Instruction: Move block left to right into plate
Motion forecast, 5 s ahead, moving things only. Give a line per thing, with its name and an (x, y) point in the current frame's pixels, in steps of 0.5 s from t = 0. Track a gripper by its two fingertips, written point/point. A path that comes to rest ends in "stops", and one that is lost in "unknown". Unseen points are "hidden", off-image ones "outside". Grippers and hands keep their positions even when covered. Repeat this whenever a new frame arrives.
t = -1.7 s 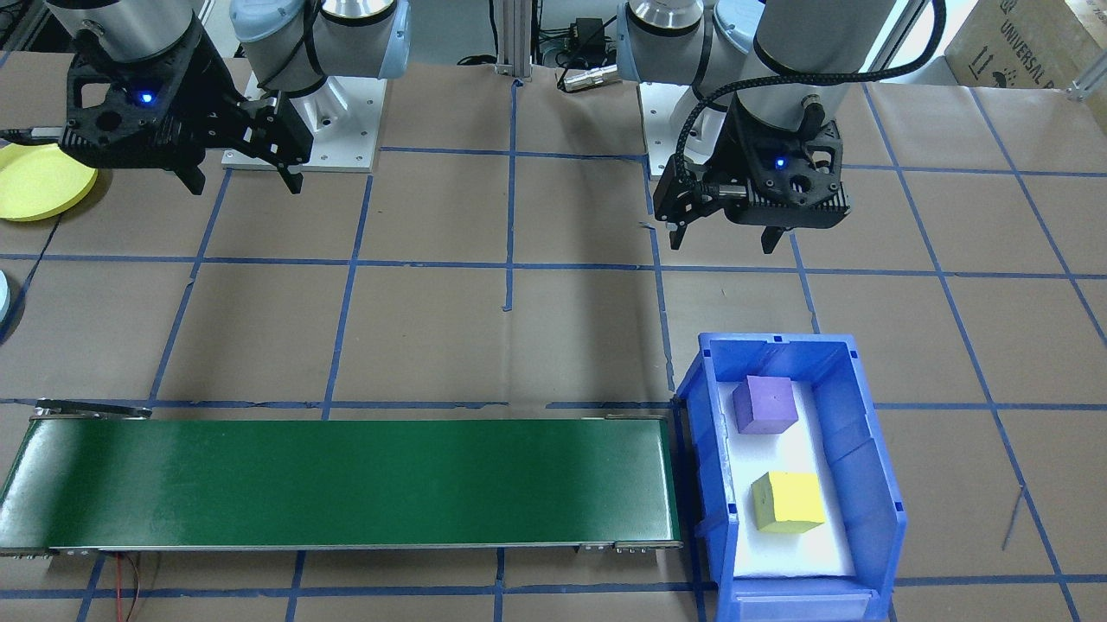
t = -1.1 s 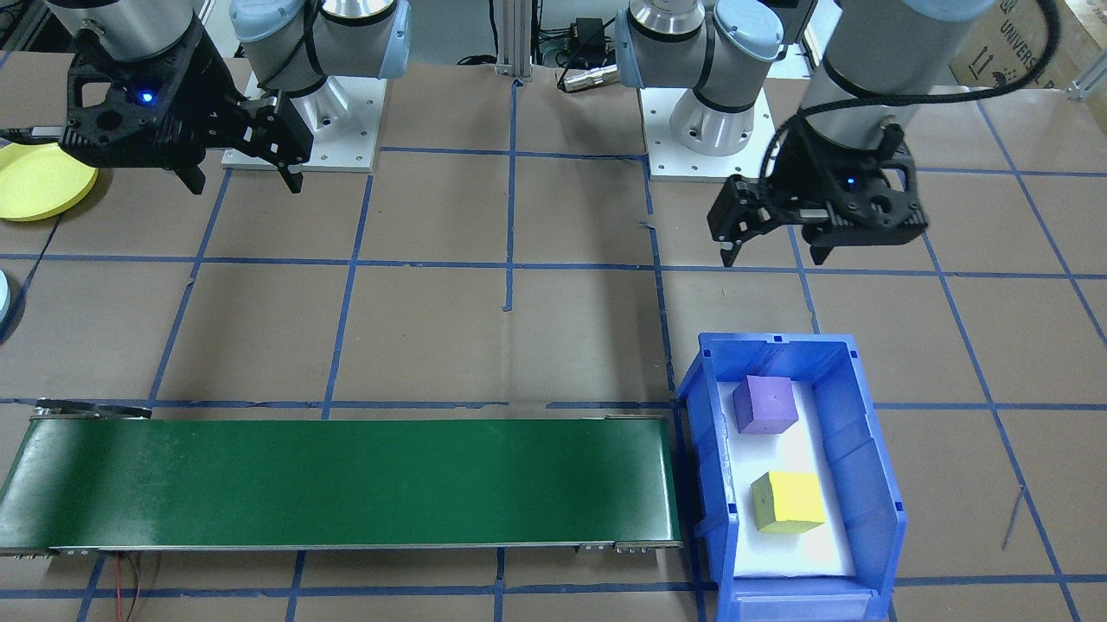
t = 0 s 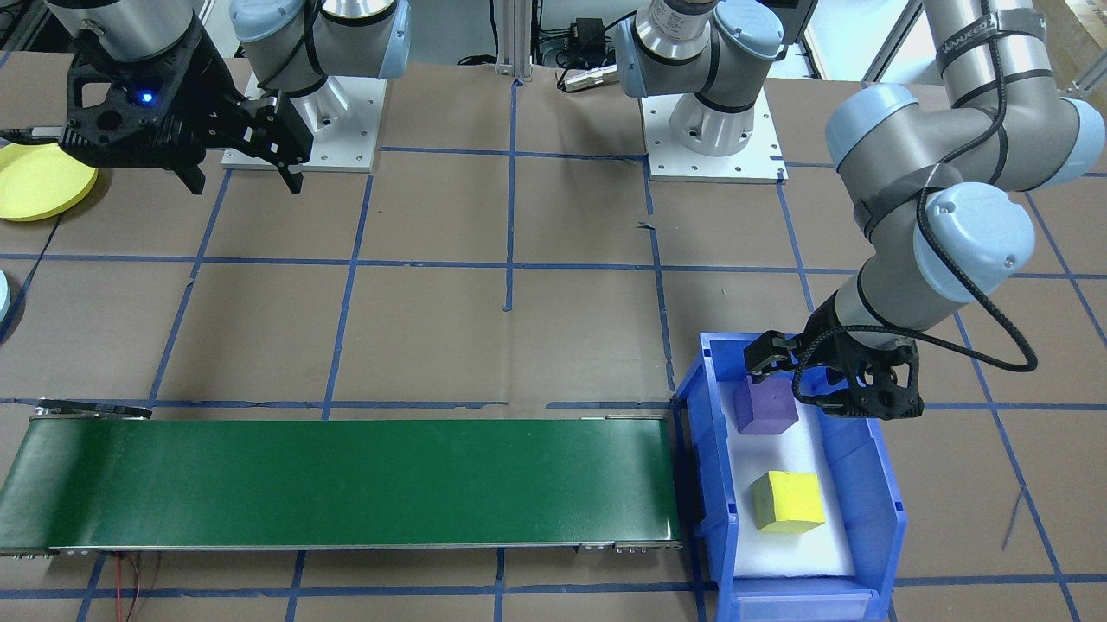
purple block: (764, 404) (764, 404) (764, 404) (764, 399) (762, 372) (746, 362) (690, 397) (633, 431) (583, 459) (556, 459) (529, 458)
left gripper: (296, 192)/(197, 194) (294, 194)/(196, 195) (292, 197)/(195, 197) (291, 199)/(194, 199) (291, 200)/(193, 200) (291, 200)/(192, 200) (291, 200)/(192, 200) (291, 200)/(192, 200) (281, 201)/(183, 201) (233, 205)/(134, 201) (185, 209)/(86, 202)
right gripper: (756, 380)/(820, 401) (750, 393)/(812, 409) (745, 405)/(805, 418) (740, 407)/(799, 415) (736, 373)/(800, 368) (721, 356)/(786, 343) (672, 389)/(729, 381) (622, 422)/(672, 419) (597, 452)/(641, 453) (668, 465)/(720, 471) (739, 478)/(799, 490)

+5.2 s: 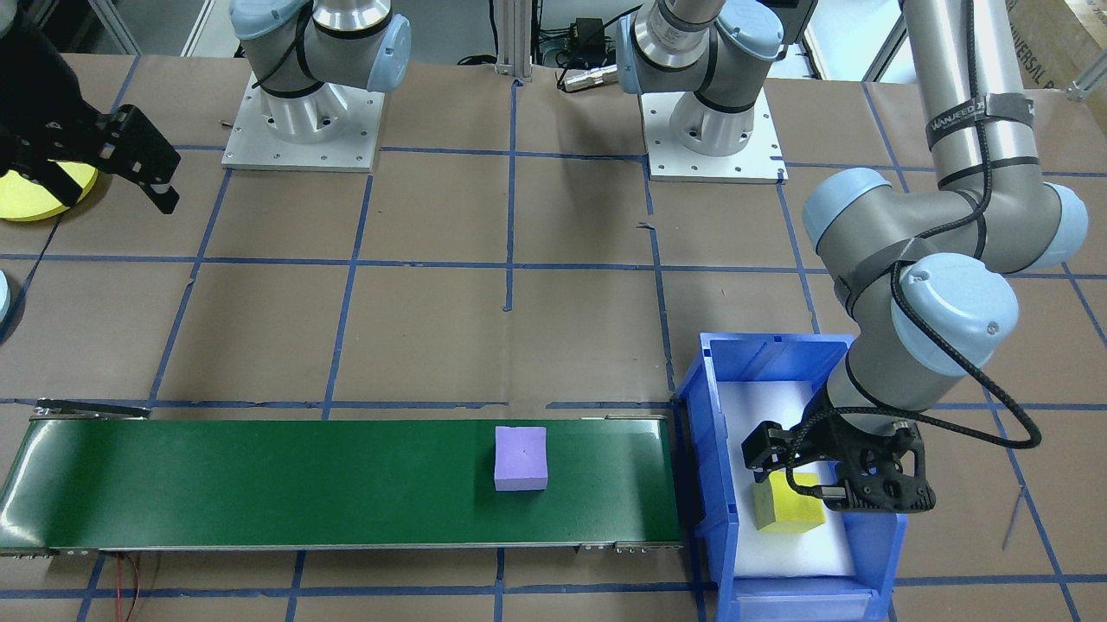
purple block: (521, 458) (493, 458) (465, 458) (438, 459) (411, 460) (384, 460) (356, 460) (328, 460) (300, 460) (272, 460) (243, 460)
yellow block: (787, 501) (787, 501) (795, 499) (819, 491) (775, 480) (695, 467) (647, 465) (616, 466) (587, 465) (561, 465) (532, 465)
left gripper: (169, 211)/(71, 202) (93, 276)/(29, 273) (40, 337)/(0, 338) (36, 392)/(0, 387) (43, 414)/(2, 408) (55, 419)/(6, 413) (60, 427)/(8, 422) (63, 443)/(10, 436) (67, 461)/(14, 451) (79, 467)/(19, 460) (91, 468)/(26, 464)
right gripper: (761, 482)/(823, 496) (758, 489)/(820, 507) (765, 491)/(828, 507) (792, 483)/(857, 482) (750, 471)/(813, 466) (673, 457)/(732, 454) (623, 457)/(679, 462) (627, 405)/(695, 412) (660, 312)/(749, 317) (674, 257)/(764, 260) (688, 246)/(776, 246)

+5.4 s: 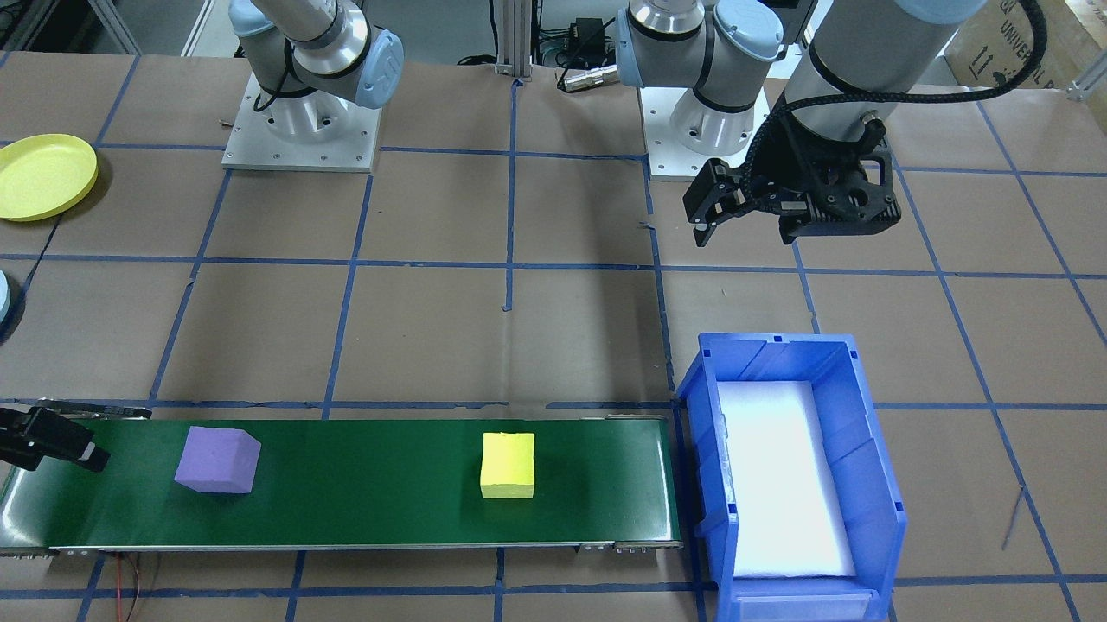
purple block: (218, 460) (188, 460) (159, 460) (127, 460) (81, 464) (47, 466) hidden hidden hidden hidden hidden
yellow block: (507, 465) (479, 465) (451, 466) (423, 466) (393, 466) (365, 466) (338, 466) (309, 466) (279, 466) (248, 467) (219, 468)
left gripper: (102, 468)/(31, 466) (108, 478)/(39, 479) (118, 479)/(53, 480) (120, 478)/(61, 479) (89, 478)/(46, 472) (66, 477)/(35, 466) outside outside outside outside (12, 430)/(0, 435)

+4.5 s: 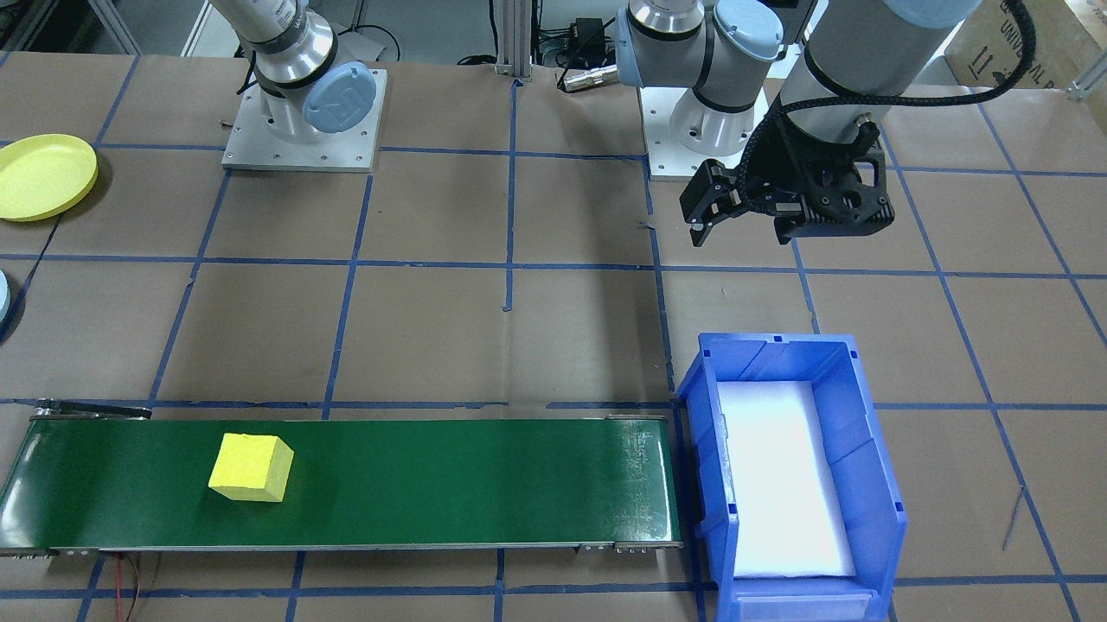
yellow block: (251, 466) (221, 468) (193, 468) (165, 468) (134, 470) hidden hidden hidden hidden (19, 145) hidden
left gripper: outside (12, 430)/(0, 435) (83, 458)/(44, 455) (147, 482)/(84, 471) (148, 480)/(88, 465) outside outside outside outside (31, 168)/(3, 149) (60, 189)/(19, 170)

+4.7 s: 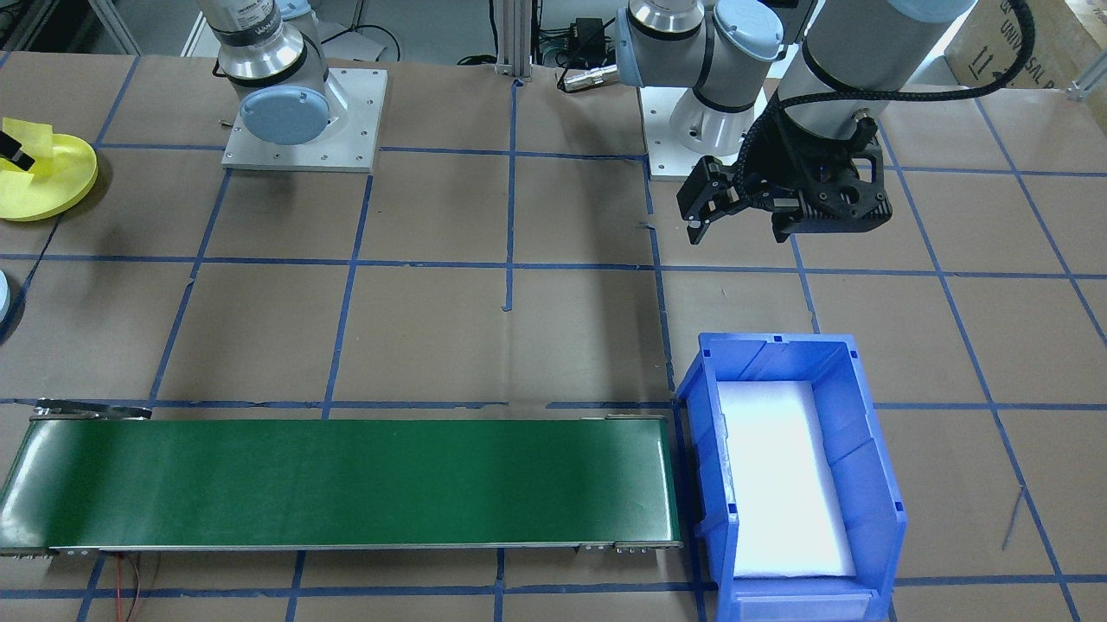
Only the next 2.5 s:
left gripper: (31, 168)/(3, 149) (86, 209)/(34, 191) (141, 250)/(64, 233) (197, 252)/(105, 238) (253, 214)/(156, 206) (309, 175)/(207, 173)

